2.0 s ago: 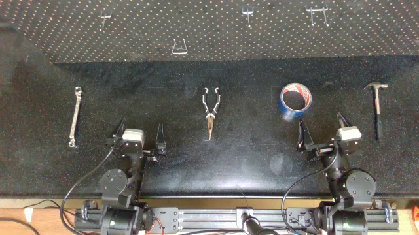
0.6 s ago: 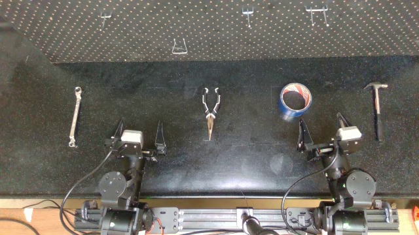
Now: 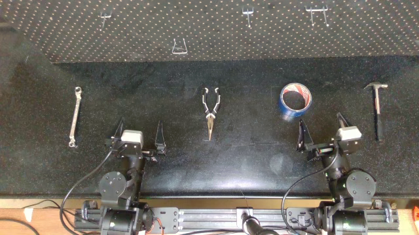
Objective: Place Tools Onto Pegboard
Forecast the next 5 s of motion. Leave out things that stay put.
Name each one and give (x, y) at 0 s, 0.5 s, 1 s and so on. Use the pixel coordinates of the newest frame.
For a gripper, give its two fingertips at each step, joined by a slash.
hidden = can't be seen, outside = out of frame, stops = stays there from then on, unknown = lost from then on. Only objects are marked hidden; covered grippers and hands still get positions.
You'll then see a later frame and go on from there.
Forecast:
silver ring wrench: (75, 117) (75, 117) (75, 117) (75, 117) (75, 117) (75, 117) (75, 117) (75, 117) (73, 95) (102, 77) (105, 63)
left gripper: (122, 118)/(160, 121) (122, 118)/(160, 121) (111, 127)/(150, 128) (71, 132)/(106, 132) (61, 124)/(88, 126) (65, 122)/(87, 123) (68, 122)/(82, 123) (72, 121)/(78, 122) (71, 102)/(77, 102) (101, 84)/(107, 83) (103, 69)/(109, 69)

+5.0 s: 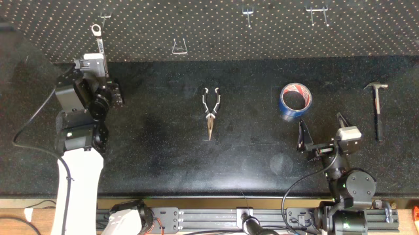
silver ring wrench: (105, 63) (109, 64) (110, 61) (113, 53) (115, 44) (117, 37) stops
left gripper: (103, 69)/(109, 69) (107, 69)/(113, 69) (108, 67)/(114, 66) (134, 84)/(150, 85) (159, 102)/(186, 104) (181, 115)/(216, 118) (189, 108)/(221, 109) (195, 102)/(225, 102) (196, 102)/(227, 102) stops

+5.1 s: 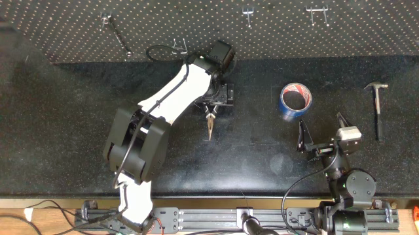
black and white needle-nose pliers: (211, 111) (211, 111) (211, 111) (211, 111) (211, 111) (211, 112) (192, 78) (173, 43) (174, 38) (176, 39) (180, 44)
left gripper: (199, 102)/(227, 102) (201, 102)/(224, 102) (204, 102)/(220, 102) (204, 102)/(220, 102) (204, 102)/(220, 102) (204, 102)/(220, 102) (183, 65)/(202, 64) (162, 28)/(183, 26) (163, 23)/(184, 20) (163, 23)/(186, 21) (154, 26)/(187, 23)

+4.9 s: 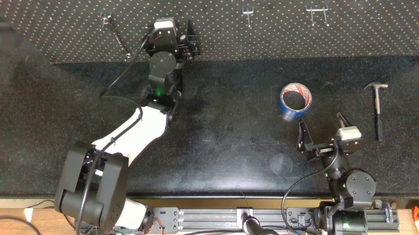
blue tape roll: (295, 100) (295, 100) (295, 100) (295, 100) (295, 100) (295, 100) (295, 100) (295, 100) (295, 100) (286, 85) (263, 46)
left gripper: (158, 23)/(190, 20) (137, 37)/(174, 36) (132, 65)/(169, 64) (127, 92)/(163, 91) (122, 119)/(158, 119) stops
right gripper: (301, 119)/(338, 113) (301, 119)/(338, 113) (301, 119)/(338, 113) (301, 119)/(338, 113) (301, 119)/(338, 113) (301, 119)/(338, 113) (284, 103)/(321, 98) (267, 98)/(299, 94) (273, 102)/(290, 101) (270, 88)/(274, 87) (245, 52)/(250, 51)

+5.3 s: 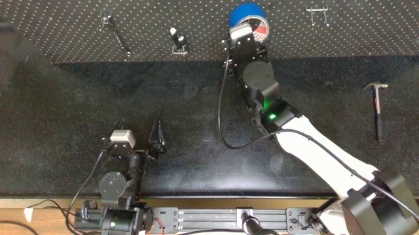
small claw hammer with black grip: (377, 109) (377, 109) (377, 109) (377, 109) (377, 109) (377, 108) (379, 104) (381, 100) (391, 86) (355, 57) (320, 34)
right gripper: (230, 31)/(235, 30) (229, 36)/(238, 33) (225, 38)/(246, 32) (230, 59)/(255, 52) (303, 96)/(331, 94) (363, 124)/(391, 126) (368, 119)/(389, 120) (374, 113)/(386, 114) (386, 100)/(392, 101) (351, 73)/(356, 73) (316, 52)/(325, 52)

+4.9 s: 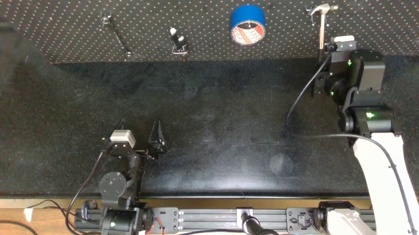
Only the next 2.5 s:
small claw hammer with black grip: (321, 35) (316, 29) stops
right gripper: (318, 52)/(324, 52) (309, 52)/(329, 53) (300, 95)/(332, 93) (296, 117)/(333, 113) stops

